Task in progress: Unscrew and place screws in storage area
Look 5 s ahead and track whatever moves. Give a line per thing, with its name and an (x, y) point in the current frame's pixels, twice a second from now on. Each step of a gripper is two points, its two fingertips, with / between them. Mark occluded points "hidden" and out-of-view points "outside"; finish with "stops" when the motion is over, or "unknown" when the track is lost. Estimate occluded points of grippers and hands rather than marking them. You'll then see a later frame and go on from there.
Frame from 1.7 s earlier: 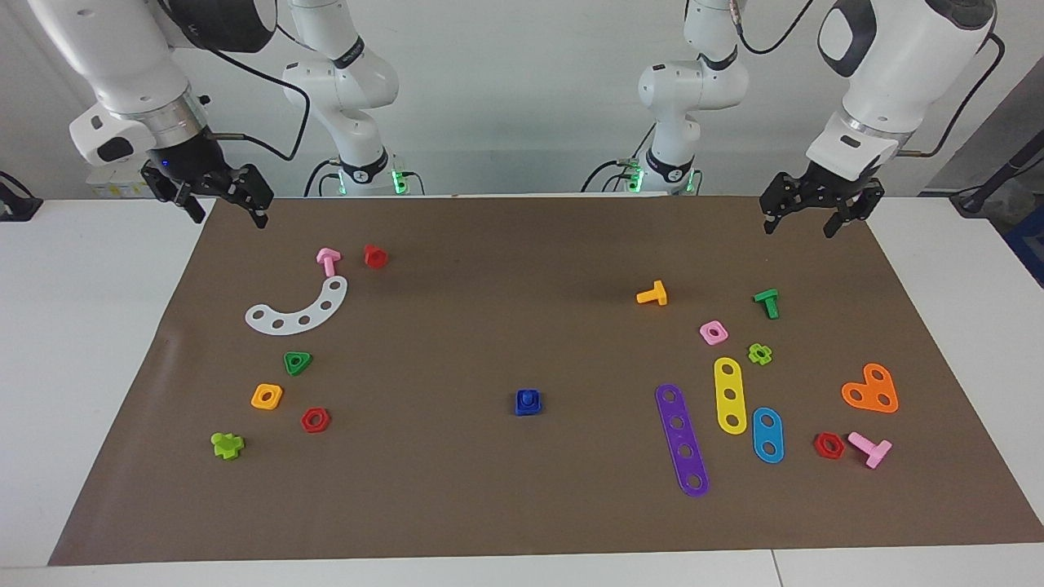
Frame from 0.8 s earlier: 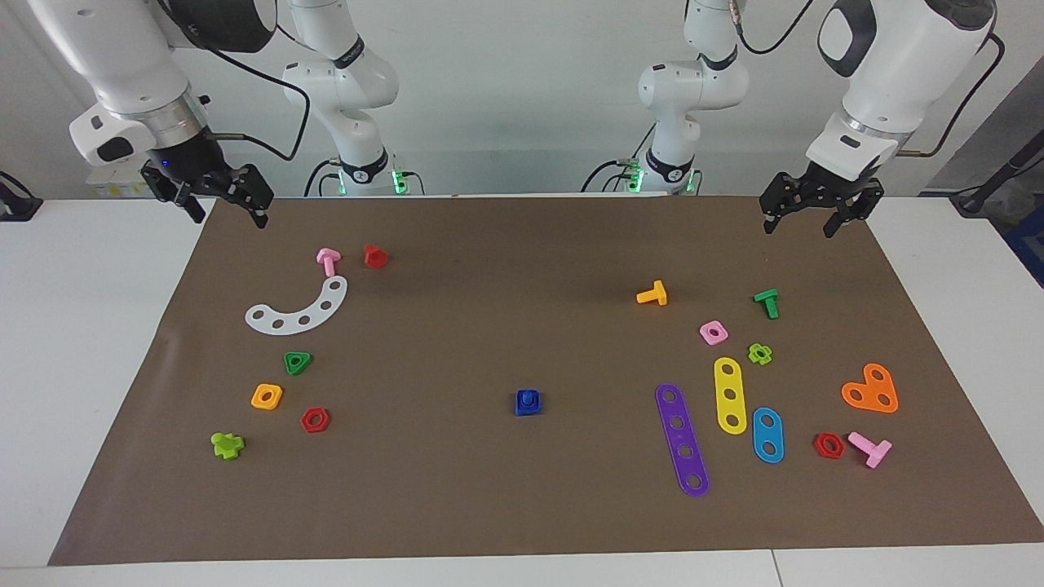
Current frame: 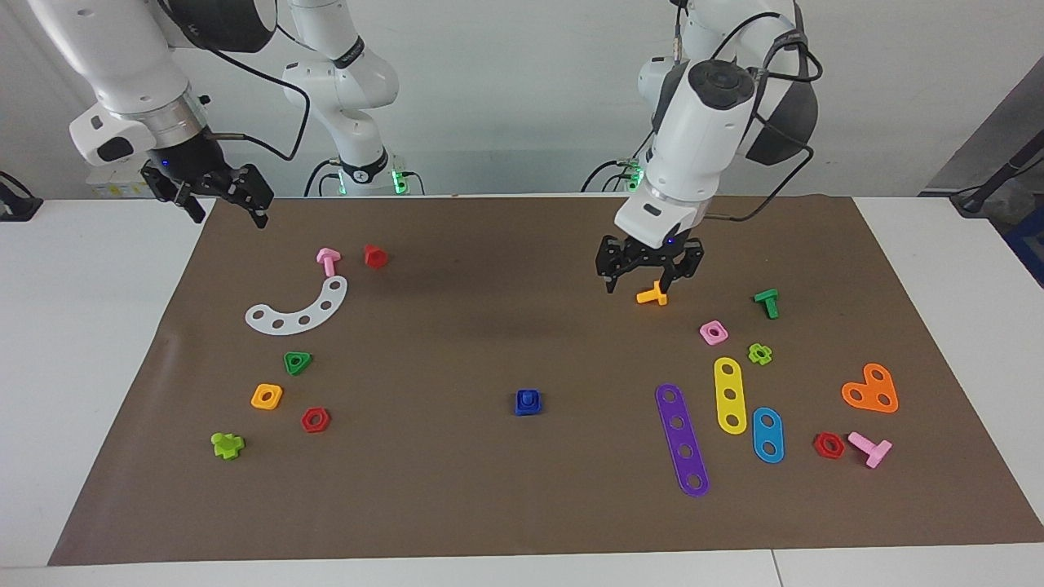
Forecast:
robot's left gripper: (621, 282)/(670, 282) (546, 343)/(593, 342) (524, 383)/(569, 382) (508, 392)/(550, 393) (506, 398)/(545, 399) (508, 403)/(545, 403) (512, 404)/(545, 404) (514, 404)/(544, 404) (517, 405)/(542, 405) (518, 404)/(541, 404) (520, 397)/(544, 397)

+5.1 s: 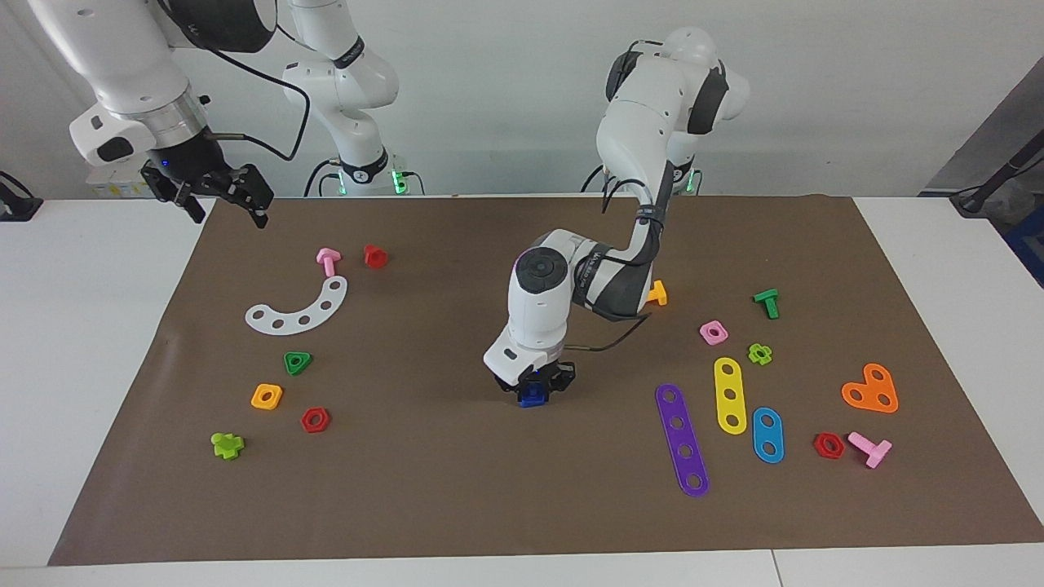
blue square nut: (533, 390) (533, 384) (551, 379) (626, 371) (689, 356) (676, 349) stops
robot's left gripper: (520, 397)/(543, 396) (520, 392)/(544, 392) (539, 378)/(564, 376) (631, 380)/(657, 380) (676, 359)/(700, 361) (664, 347)/(697, 350) (684, 341)/(731, 343) (758, 311)/(805, 307) (788, 274)/(839, 270) (794, 249)/(847, 246) (795, 245)/(848, 242)
robot's right gripper: (201, 218)/(259, 223) (201, 218)/(259, 223) (201, 218)/(259, 223) (203, 219)/(261, 224) (332, 282)/(387, 286) (453, 344)/(503, 345) (510, 383)/(557, 382) (514, 397)/(541, 396) (515, 395)/(541, 394) (521, 394)/(539, 393) (518, 402)/(528, 402)

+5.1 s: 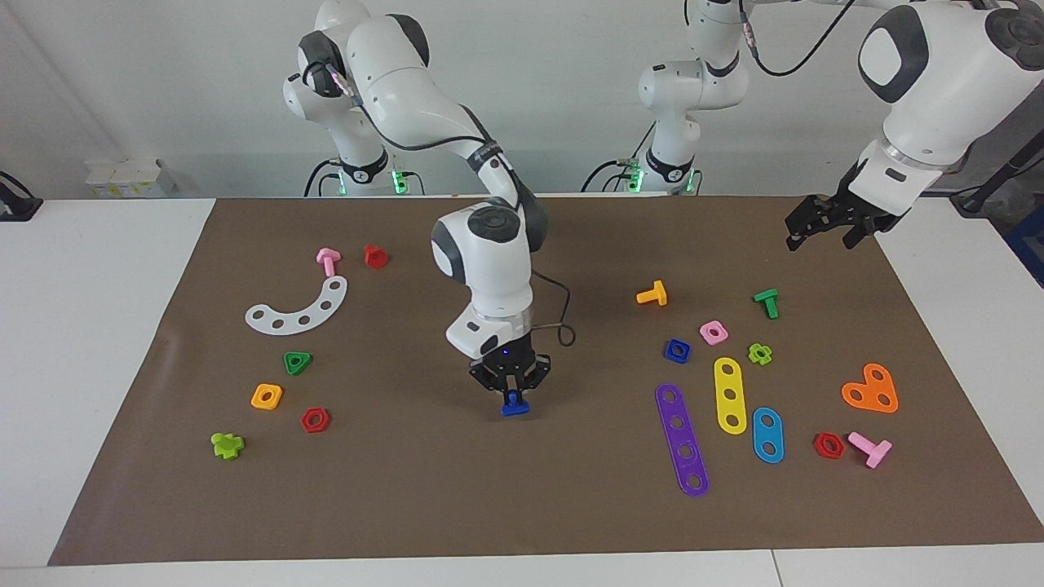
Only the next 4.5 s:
blue triangular-head screw: (514, 404) (443, 387) (331, 340) (330, 350) (333, 356) stops
robot's right gripper: (509, 402)/(519, 402) (376, 359)/(387, 359) (322, 338)/(331, 338) (324, 350)/(333, 350) (322, 357)/(339, 357) (256, 287)/(308, 291) (200, 209)/(256, 216) stops

